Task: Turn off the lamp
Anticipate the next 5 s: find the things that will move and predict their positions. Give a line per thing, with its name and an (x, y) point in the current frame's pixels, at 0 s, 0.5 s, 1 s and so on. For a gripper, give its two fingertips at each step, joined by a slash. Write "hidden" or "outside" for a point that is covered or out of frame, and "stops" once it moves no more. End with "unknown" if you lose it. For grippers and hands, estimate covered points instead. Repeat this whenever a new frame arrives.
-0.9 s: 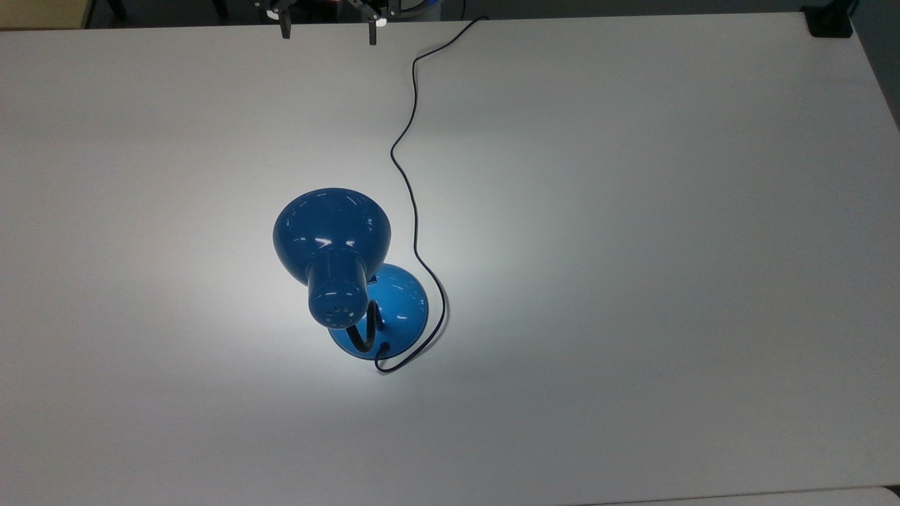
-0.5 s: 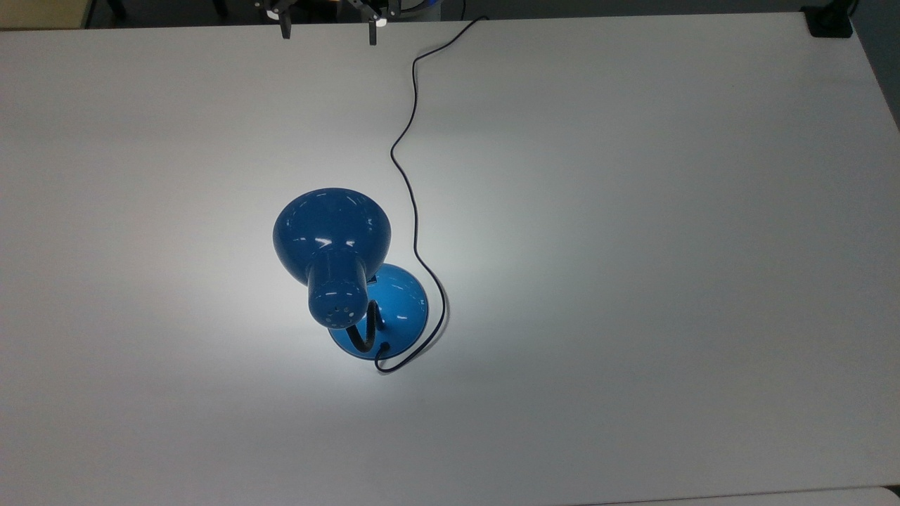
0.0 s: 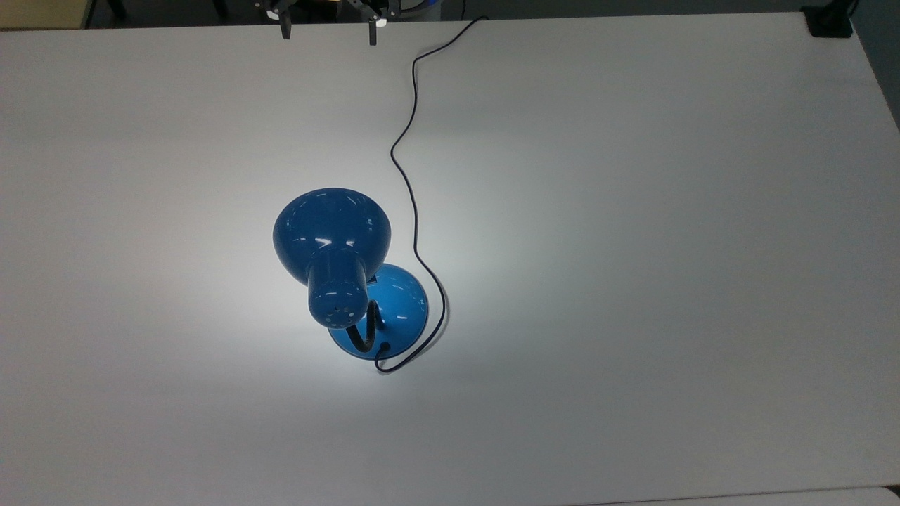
black robot gripper: (285, 37)/(373, 44) (290, 38)/(370, 45) (317, 47)/(348, 50) (334, 67)/(341, 68) (344, 122)/(350, 122) (358, 201)/(363, 201) (367, 253)/(372, 253) (370, 273)/(376, 273) (371, 279)/(377, 279) (369, 281)/(375, 281) (363, 275)/(369, 275)

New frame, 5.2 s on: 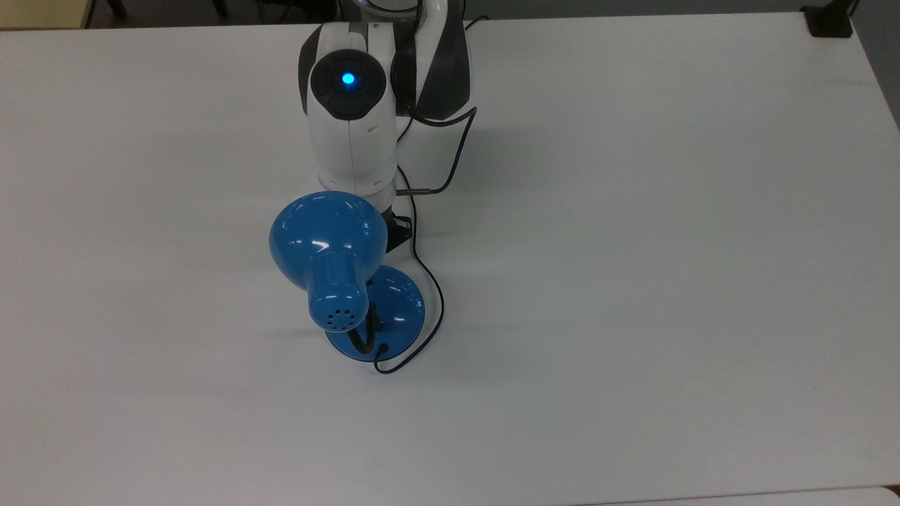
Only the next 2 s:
black robot gripper: (360, 268)/(366, 268) (359, 231)/(364, 231) (355, 165)/(362, 165) (344, 91)/(351, 92) (328, 61)/(358, 63)

